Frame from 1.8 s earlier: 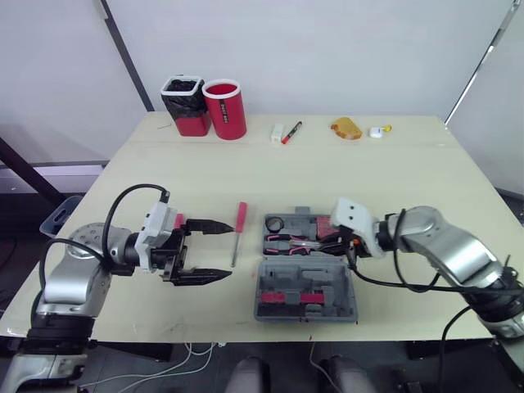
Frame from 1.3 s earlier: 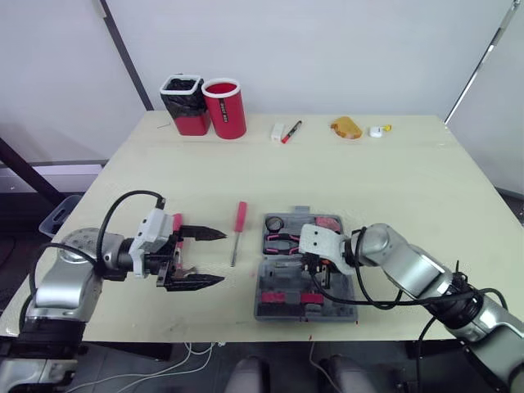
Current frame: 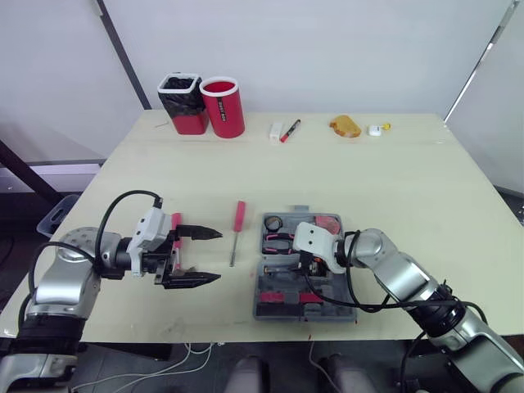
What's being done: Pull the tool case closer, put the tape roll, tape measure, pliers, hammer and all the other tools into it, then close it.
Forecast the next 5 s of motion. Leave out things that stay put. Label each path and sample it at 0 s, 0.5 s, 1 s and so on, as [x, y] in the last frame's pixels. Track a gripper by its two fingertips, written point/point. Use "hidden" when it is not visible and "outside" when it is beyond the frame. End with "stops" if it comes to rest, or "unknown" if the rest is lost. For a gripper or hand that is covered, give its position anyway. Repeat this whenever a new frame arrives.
left gripper: [223, 236]/[221, 276] [226, 234]/[224, 275] [217, 235]/[220, 272] [174, 247]/[190, 271] [121, 270]/[150, 281] [129, 261]/[159, 273] [150, 259]/[184, 263] [157, 259]/[193, 258] [160, 257]/[196, 256] [171, 255]/[194, 254] [183, 257]/[190, 258]
right gripper: [289, 270]/[291, 264] [286, 265]/[288, 260] [312, 257]/[313, 252] [378, 257]/[389, 250] [439, 285]/[471, 277] [438, 280]/[470, 266] [389, 270]/[411, 243] [358, 274]/[373, 237] [350, 279]/[362, 237] stops

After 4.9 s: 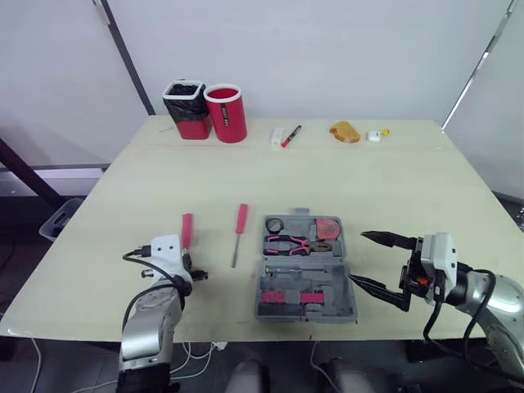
pink-handled claw hammer: [184, 249] [196, 268] [205, 272] [205, 272] [205, 272] [205, 272] [206, 272] [207, 272] [198, 270] [183, 256] [191, 232]
left gripper: [181, 253]/[187, 253] [192, 275]/[199, 276] [188, 277]/[224, 279] [196, 250]/[221, 270] [195, 254]/[223, 270] [191, 266]/[226, 272] [194, 275]/[223, 276] [200, 281]/[216, 282] [196, 283]/[204, 282] [193, 266]/[199, 262] [208, 240]/[210, 234]
right gripper: [348, 275]/[360, 233] [348, 279]/[360, 237] [356, 299]/[360, 251] [353, 294]/[359, 247] [351, 290]/[358, 243] [350, 285]/[357, 240] [349, 283]/[357, 238] [350, 283]/[358, 238] [350, 282]/[357, 237] [347, 281]/[355, 236] [343, 280]/[351, 234]

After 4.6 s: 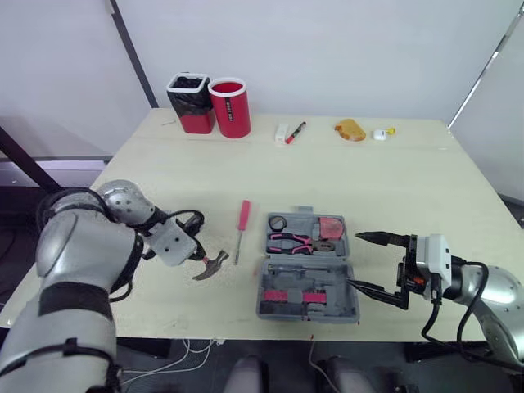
pink-handled claw hammer: [183, 250] [193, 228] [195, 201] [206, 193] [196, 220] [192, 243] [192, 264] [192, 280] [194, 278] [196, 277] [206, 275]
left gripper: [197, 260]/[202, 255] [210, 235]/[212, 229] [213, 205]/[215, 200] [218, 182]/[221, 188] [203, 204]/[207, 208] [193, 225]/[203, 227] [187, 245]/[205, 246] [183, 260]/[208, 260] [191, 255]/[210, 256] [199, 251]/[213, 252] [216, 249]/[224, 250]

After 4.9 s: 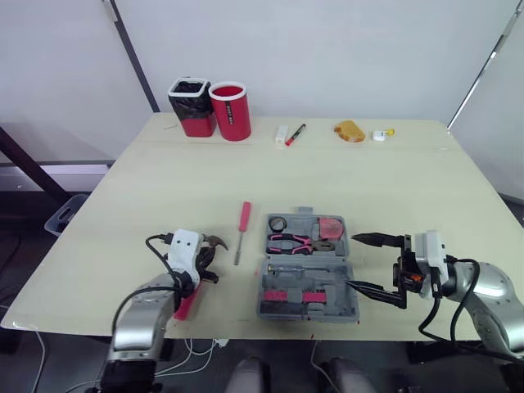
pink-handled claw hammer: [198, 276] [239, 271] [279, 266] [298, 267] [302, 273] [305, 279] [305, 280] stops
left gripper: [206, 248]/[215, 248] [256, 254]/[262, 257] [306, 260]/[310, 265] [328, 266]/[331, 273] [331, 273]/[333, 280] [334, 278]/[335, 285] [336, 272]/[338, 282] [338, 266]/[340, 279] [337, 263]/[340, 278] [325, 270]/[327, 281] [313, 278]/[315, 285]
right gripper: [346, 282]/[350, 237] [355, 285]/[363, 242] [364, 288]/[376, 247] [375, 290]/[387, 250] [386, 291]/[397, 251] [395, 292]/[405, 252] [394, 291]/[404, 251] stops

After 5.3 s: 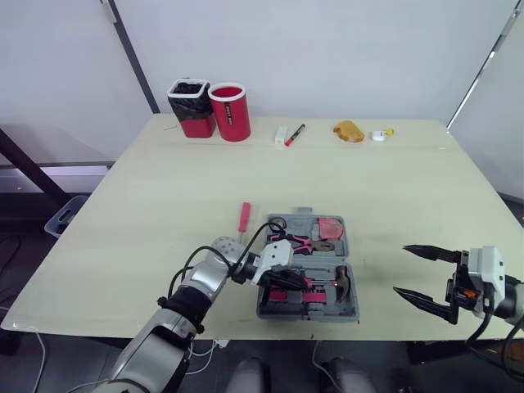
pink-handled screwdriver: [239, 232] [239, 232] [239, 232] [239, 232] [239, 232] [239, 232] [236, 236] [220, 258] [212, 283] stops
left gripper: [306, 282]/[308, 287] [286, 237]/[284, 241] [191, 246]/[213, 266] [158, 270]/[184, 285] [192, 242]/[223, 249] [224, 228]/[249, 229] [234, 229]/[244, 229] [219, 252]/[227, 252] [208, 273]/[222, 274] [200, 265]/[228, 272] [214, 246]/[231, 272]
right gripper: [393, 287]/[403, 247] [399, 269]/[417, 240] [428, 278]/[455, 259] [455, 309]/[484, 291] [415, 281]/[437, 252] [387, 267]/[404, 231] [384, 268]/[399, 231] [382, 278]/[394, 238] [382, 285]/[391, 243] [381, 286]/[391, 245] [378, 286]/[387, 244]

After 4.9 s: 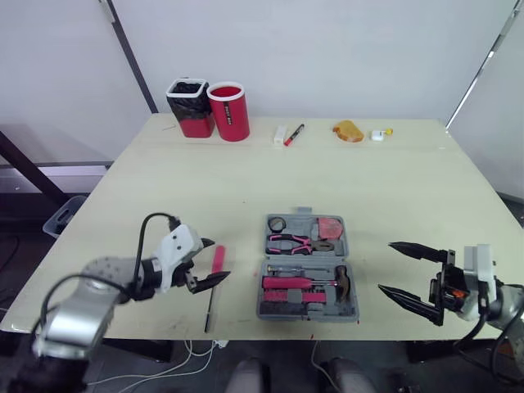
pink-handled screwdriver: [214, 285] [214, 285] [214, 285] [214, 285] [216, 285] [219, 284] [236, 236] [237, 199] [214, 239] [201, 266] [206, 264]
left gripper: [215, 243]/[231, 272] [209, 256]/[231, 272] [203, 270]/[232, 272] [202, 277]/[231, 273] [209, 275]/[227, 274] [214, 276]/[225, 276] [230, 234]/[237, 229] [231, 198]/[238, 203] [210, 236]/[218, 240] [192, 263]/[215, 267] [190, 263]/[224, 264]
right gripper: [377, 285]/[388, 244] [381, 292]/[384, 246] [384, 299]/[381, 249] [385, 303]/[378, 250] [382, 299]/[378, 247] [380, 298]/[375, 246] [378, 303]/[376, 251] [376, 301]/[373, 250] [376, 298]/[374, 248] stops

